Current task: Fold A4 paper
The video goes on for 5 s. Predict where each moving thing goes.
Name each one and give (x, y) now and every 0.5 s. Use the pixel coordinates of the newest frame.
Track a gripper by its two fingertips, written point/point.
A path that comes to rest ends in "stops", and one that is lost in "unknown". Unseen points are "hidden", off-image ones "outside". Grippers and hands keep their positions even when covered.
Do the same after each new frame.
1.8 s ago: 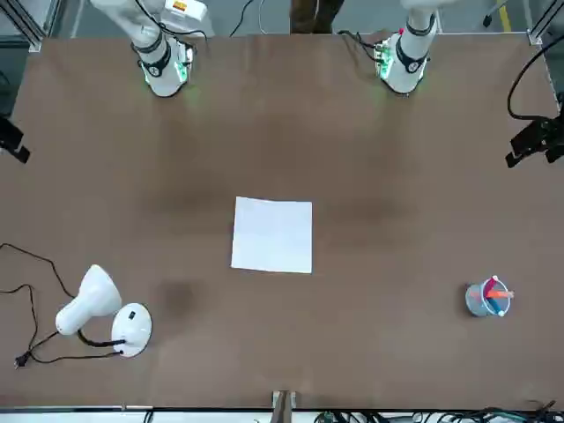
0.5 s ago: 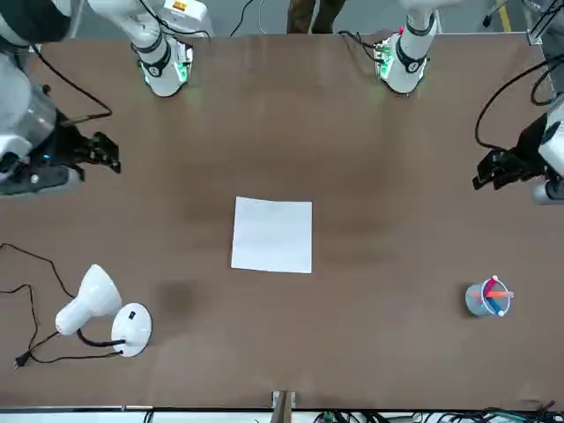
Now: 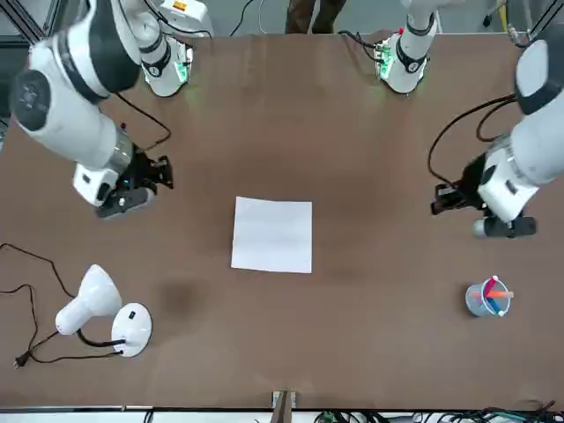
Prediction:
left gripper: (171, 180)/(172, 188) (185, 200)/(185, 208) (207, 207)/(208, 213) (219, 206)/(219, 211) (227, 203)/(227, 208) (237, 206)/(236, 211) (240, 209)/(239, 212) (242, 207)/(242, 211) (245, 205)/(245, 209) (250, 203)/(249, 206) (263, 203)/(262, 206)
right gripper: (432, 205)/(434, 214) (374, 219)/(376, 228) (336, 238)/(343, 245) (307, 249)/(313, 255) (297, 254)/(303, 260) stops

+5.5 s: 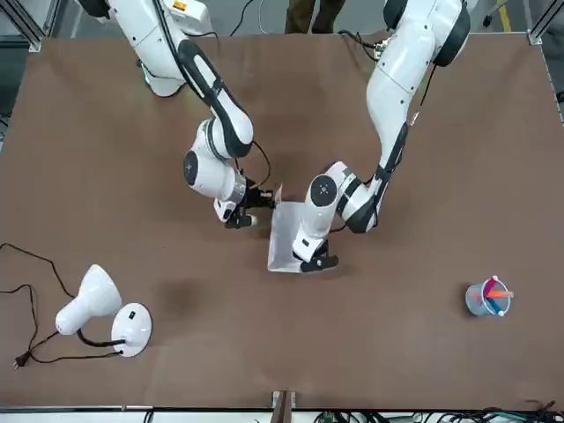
left gripper: (275, 203)/(275, 206) (278, 203)/(279, 206) (281, 203)/(282, 207) (283, 207)/(283, 211) (284, 210)/(284, 215) (284, 217)/(284, 222) (282, 230)/(282, 234) (280, 242)/(280, 246) (281, 250)/(280, 255) (283, 244)/(278, 250) (286, 239)/(276, 246)
right gripper: (294, 254)/(300, 259) (296, 255)/(302, 260) (300, 257)/(305, 263) (310, 265)/(315, 271) (319, 274)/(325, 280) (332, 285)/(338, 292) (349, 301)/(354, 309) (370, 315)/(375, 324) (402, 314)/(406, 324) (440, 264)/(444, 273) (479, 213)/(482, 222)

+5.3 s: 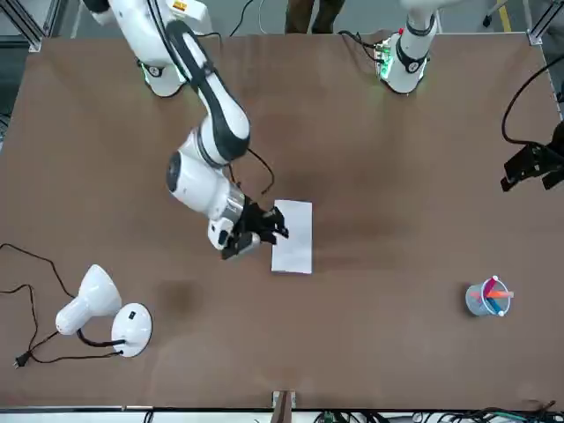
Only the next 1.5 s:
left gripper: (287, 235)/(275, 243) (206, 199)/(197, 207) (125, 162)/(118, 170) (43, 126)/(40, 134)
right gripper: (502, 182)/(505, 191) (502, 177)/(505, 185) (501, 171)/(504, 179) (501, 165)/(504, 174)

